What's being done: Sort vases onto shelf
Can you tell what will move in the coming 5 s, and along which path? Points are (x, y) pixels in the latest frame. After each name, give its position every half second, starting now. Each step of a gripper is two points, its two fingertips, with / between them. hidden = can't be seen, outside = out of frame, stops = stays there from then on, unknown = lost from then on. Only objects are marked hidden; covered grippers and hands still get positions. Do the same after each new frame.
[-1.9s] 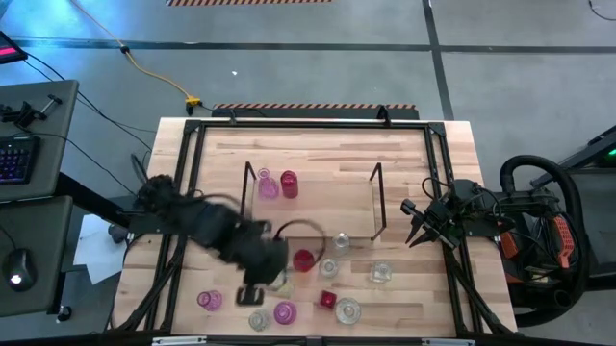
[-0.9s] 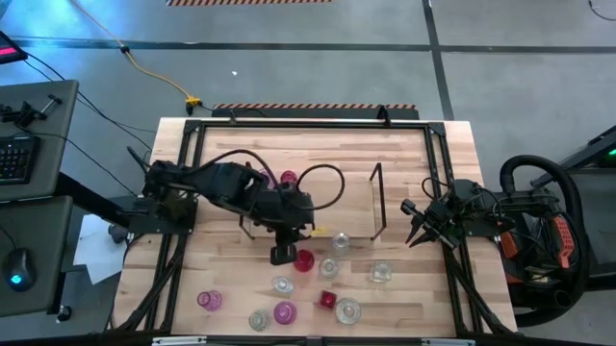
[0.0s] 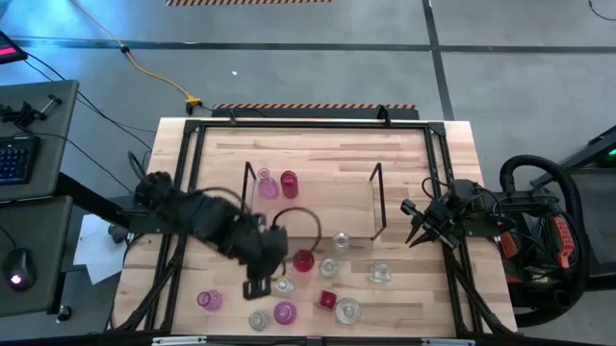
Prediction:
robot's left gripper: (270, 263)/(271, 272) (273, 286)/(274, 294) (310, 218)/(312, 225) (297, 153)/(301, 159) (260, 145)/(263, 151) (238, 153)/(241, 160) (236, 177)/(239, 183) (252, 189)/(254, 194) (243, 136)/(248, 141) (227, 130)/(232, 135) (229, 136)/(234, 140)
robot's right gripper: (409, 247)/(406, 244) (409, 247)/(406, 244) (409, 247)/(406, 244) (409, 247)/(406, 244) (406, 234)/(403, 231) (418, 182)/(416, 179) (368, 189)/(365, 185) (338, 215)/(334, 211) (314, 205)/(310, 201) (313, 209)/(313, 206) (324, 242)/(324, 239)

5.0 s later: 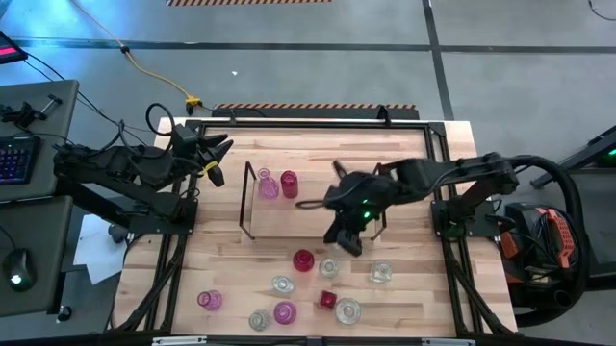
robot's right gripper: (324, 242)/(324, 239) (339, 231)/(339, 228) (341, 228)/(342, 225) (340, 235)/(342, 223) (341, 239)/(343, 229) (341, 240)/(343, 230) (341, 241)/(343, 231) (344, 244)/(345, 237) (346, 240)/(346, 239) (351, 238)/(351, 237) (348, 230)/(348, 230)

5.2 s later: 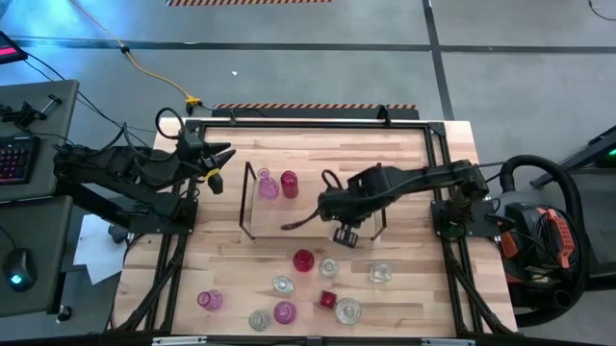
clear glass vase: (337, 231) (331, 197) (325, 183) (321, 181) (317, 183) (315, 186) stops
robot's right gripper: (345, 215)/(345, 215) (338, 186)/(338, 185) (333, 171)/(333, 171) (327, 169)/(327, 169) (323, 173)/(323, 172) (323, 176)/(323, 176) (320, 176)/(319, 174) stops

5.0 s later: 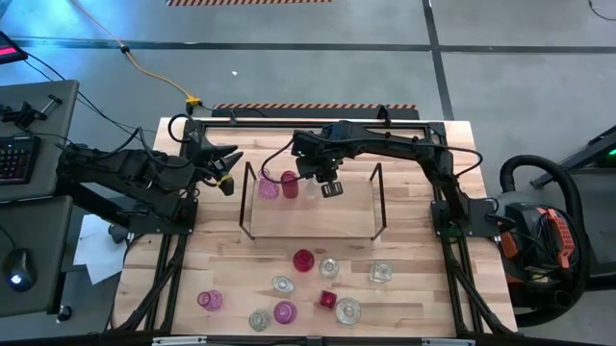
robot's left gripper: (239, 147)/(243, 152) (239, 147)/(243, 152) (239, 147)/(243, 152) (239, 147)/(243, 152) (243, 154)/(247, 159) (248, 159)/(252, 164) (250, 160)/(254, 165) stops
robot's right gripper: (320, 177)/(318, 172) (320, 177)/(318, 171) (320, 177)/(318, 170) (323, 178)/(320, 170) (319, 178)/(316, 171) (317, 177)/(316, 169) (316, 178)/(314, 171) (313, 176)/(311, 168) (310, 174)/(308, 166) (308, 169)/(306, 161) (312, 172)/(313, 163)

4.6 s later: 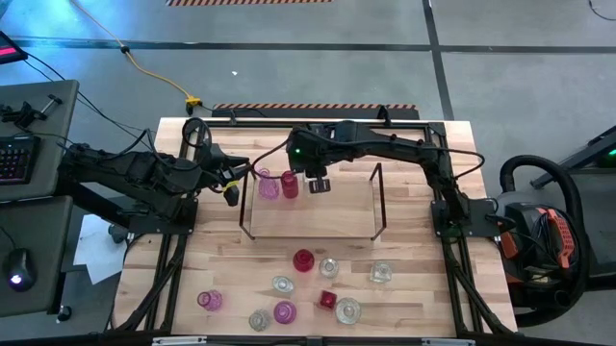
robot's left gripper: (250, 160)/(254, 166) (252, 165)/(255, 171) (255, 175)/(257, 182) (278, 224)/(278, 231) (299, 237)/(300, 244) (288, 244)/(288, 251) (296, 244)/(297, 250) (300, 249)/(301, 254) (300, 256)/(301, 261) (301, 258)/(302, 260) (298, 255)/(299, 256)
robot's right gripper: (307, 167)/(306, 159) (314, 177)/(314, 168) (326, 209)/(329, 200) (331, 206)/(335, 197) (380, 162)/(384, 151) (422, 159)/(426, 152) (417, 167)/(422, 160) (423, 158)/(428, 151) stops

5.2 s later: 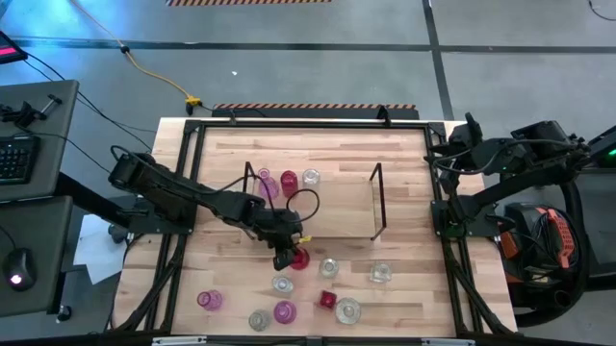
round red glass vase: (298, 259) (293, 234) (293, 215) stops
robot's left gripper: (297, 253)/(298, 254) (291, 229)/(291, 230) (291, 213)/(292, 213) (291, 208)/(292, 210) (290, 206)/(292, 210) (294, 204)/(297, 208) (296, 200)/(299, 205) (291, 193)/(293, 198) (285, 187)/(288, 193) (274, 186)/(278, 192) (274, 186)/(278, 192)
robot's right gripper: (423, 158)/(428, 150) (423, 158)/(427, 150) (422, 158)/(427, 150) (422, 158)/(427, 150) (422, 158)/(427, 150) (422, 158)/(427, 150) (422, 158)/(427, 150) (419, 164)/(423, 156) (353, 209)/(354, 201) (304, 240)/(304, 232) (295, 252)/(296, 245)

